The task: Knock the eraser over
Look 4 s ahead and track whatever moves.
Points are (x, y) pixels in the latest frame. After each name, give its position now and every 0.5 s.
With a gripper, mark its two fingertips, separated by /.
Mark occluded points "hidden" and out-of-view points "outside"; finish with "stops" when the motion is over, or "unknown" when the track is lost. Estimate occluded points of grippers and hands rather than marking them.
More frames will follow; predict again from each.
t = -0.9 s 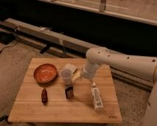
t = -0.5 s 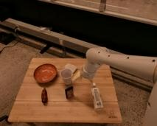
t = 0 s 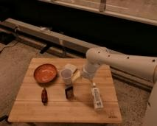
robot's right gripper: (73, 84)/(89, 86) (73, 84)/(89, 86) (73, 84)/(89, 86) (73, 84)/(90, 86) (74, 90)/(92, 91) (75, 96)/(93, 95) (74, 99)/(91, 98) (69, 98)/(86, 96) (66, 92)/(83, 90)

